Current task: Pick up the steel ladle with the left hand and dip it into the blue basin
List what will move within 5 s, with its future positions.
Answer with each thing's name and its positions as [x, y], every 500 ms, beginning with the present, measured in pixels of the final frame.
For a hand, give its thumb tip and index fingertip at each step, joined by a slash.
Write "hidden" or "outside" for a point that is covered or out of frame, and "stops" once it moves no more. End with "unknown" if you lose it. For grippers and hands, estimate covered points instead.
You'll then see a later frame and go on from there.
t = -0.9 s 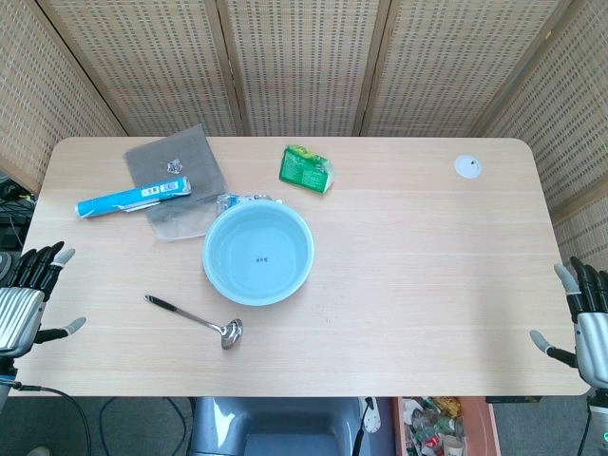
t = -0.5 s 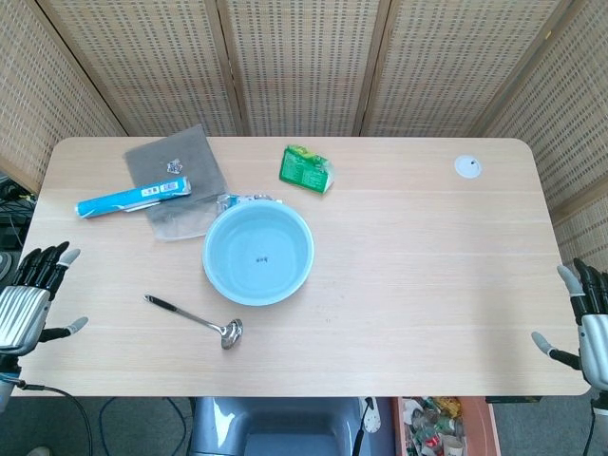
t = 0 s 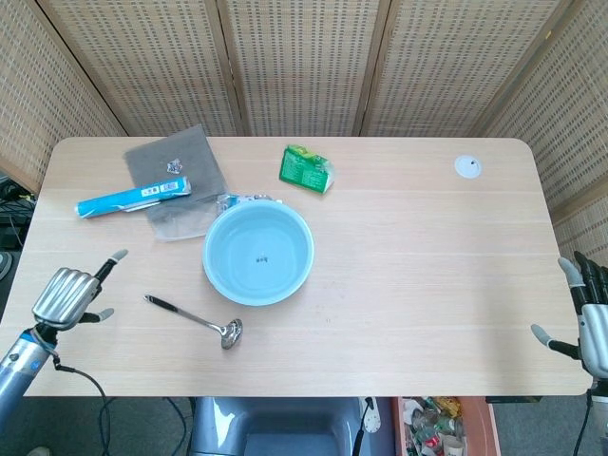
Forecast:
steel ladle with black handle: [199, 321] [199, 321] [199, 321] [199, 321] [199, 321] [199, 321] [197, 322] [192, 320] [193, 311] [204, 284] [229, 252]
left hand: [113, 311]/[126, 251] [139, 310]/[150, 278] [154, 313]/[164, 293] [161, 313]/[171, 297] [165, 312]/[173, 299] [169, 312]/[175, 301] [168, 312]/[174, 301] [162, 307]/[167, 298] [161, 296]/[166, 289] [169, 268]/[175, 260] [196, 238]/[202, 228]
right hand: [532, 326]/[560, 258] [533, 322]/[560, 256] [534, 321]/[561, 255] [535, 321]/[563, 255] [537, 322]/[565, 256] [539, 322]/[568, 256] [540, 322]/[569, 256] [539, 322]/[568, 256] [538, 322]/[568, 256] [538, 322]/[568, 256] [544, 321]/[576, 254]

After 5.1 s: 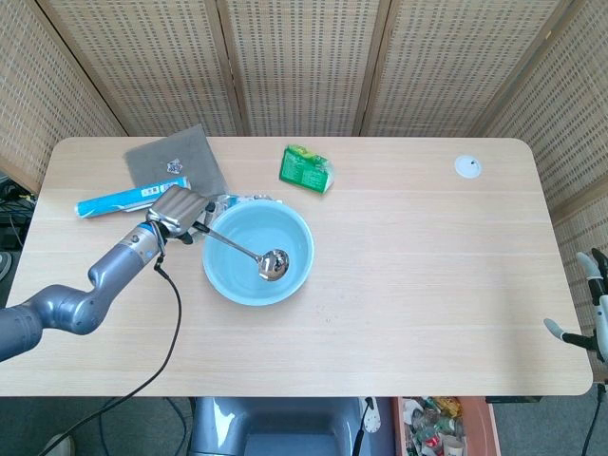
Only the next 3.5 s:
steel ladle with black handle: [235, 245] [247, 239] [252, 243] [253, 246] [248, 242] [241, 236] [234, 231] [227, 226]
left hand: [202, 232]/[208, 221] [219, 229]/[223, 220] [227, 231]/[232, 224] [231, 235]/[236, 227] [226, 231]/[231, 223] [216, 227]/[220, 218] [205, 221]/[211, 212] [198, 216]/[203, 206]

